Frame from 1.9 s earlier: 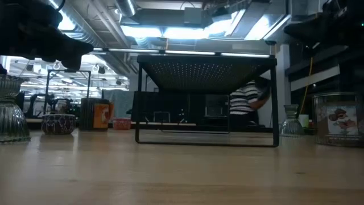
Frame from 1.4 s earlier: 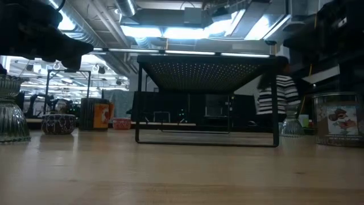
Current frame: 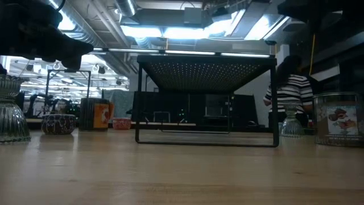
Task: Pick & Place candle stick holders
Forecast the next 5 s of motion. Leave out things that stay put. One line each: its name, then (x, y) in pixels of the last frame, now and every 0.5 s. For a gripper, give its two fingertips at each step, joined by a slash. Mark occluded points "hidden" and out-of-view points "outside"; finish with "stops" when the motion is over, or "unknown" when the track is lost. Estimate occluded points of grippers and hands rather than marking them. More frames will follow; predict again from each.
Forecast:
robot's right gripper: (279, 1)/(279, 5) outside/(271, 4) outside/(263, 12) (252, 16)/(258, 28) (251, 40)/(260, 50) (257, 65)/(269, 71) (275, 93)/(290, 94) (275, 101)/(294, 99) (278, 108)/(297, 105) (275, 108)/(295, 106) (275, 111)/(300, 107)

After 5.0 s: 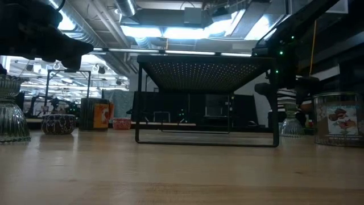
small blue patterned candle holder: (282, 128) (282, 128) (282, 128) (282, 128) (281, 128) (278, 128) (276, 128) stops
robot's right gripper: (275, 110)/(300, 107) (277, 121)/(302, 117) (271, 122)/(296, 121) (271, 122)/(295, 121) (273, 122)/(292, 121) (271, 122)/(285, 122) (267, 119)/(284, 119) (267, 116)/(289, 117) (265, 116)/(289, 117) (265, 121)/(290, 122) (264, 127)/(289, 128)

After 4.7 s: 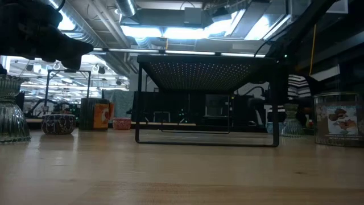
small blue patterned candle holder: (275, 128) (275, 128) (274, 128) (272, 114) (258, 92) hidden hidden (229, 56) (222, 55) hidden hidden
robot's right gripper: (265, 126)/(290, 126) (265, 127)/(288, 128) (266, 127)/(285, 128) (262, 112)/(280, 112) (250, 90)/(266, 90) (230, 66)/(243, 71) (224, 60)/(236, 66) (218, 53)/(230, 62) (211, 47)/(222, 56) (210, 66)/(222, 73) (210, 71)/(222, 77)

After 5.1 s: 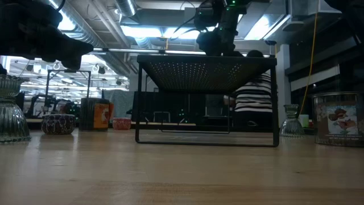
robot's right gripper: (211, 72)/(222, 77) (213, 77)/(225, 81) (211, 75)/(223, 80) (211, 75)/(222, 80) (209, 73)/(220, 78) (206, 64)/(215, 72) (202, 57)/(211, 66) (197, 62)/(206, 70) (194, 62)/(204, 70) (194, 67)/(203, 74) (193, 67)/(203, 74)

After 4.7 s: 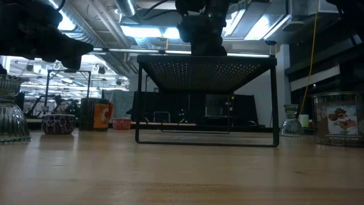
robot's right gripper: (193, 67)/(203, 74) (193, 67)/(203, 74) (193, 67)/(203, 74) (191, 66)/(204, 75) (189, 49)/(202, 62) (190, 50)/(200, 62) (193, 58)/(202, 68) (194, 58)/(202, 69) (193, 63)/(201, 73) (198, 67)/(204, 74) (203, 63)/(209, 70)

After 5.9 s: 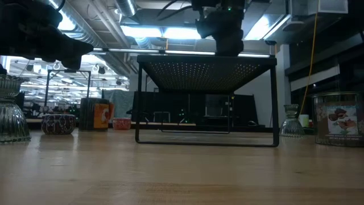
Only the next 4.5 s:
robot's right gripper: (221, 63)/(226, 69) (222, 67)/(228, 72) (221, 66)/(227, 72) (222, 66)/(228, 72) (220, 66)/(228, 73) (225, 40)/(232, 51) (254, 54)/(261, 61) (266, 69)/(278, 72) (281, 84)/(297, 85) (284, 97)/(302, 98)

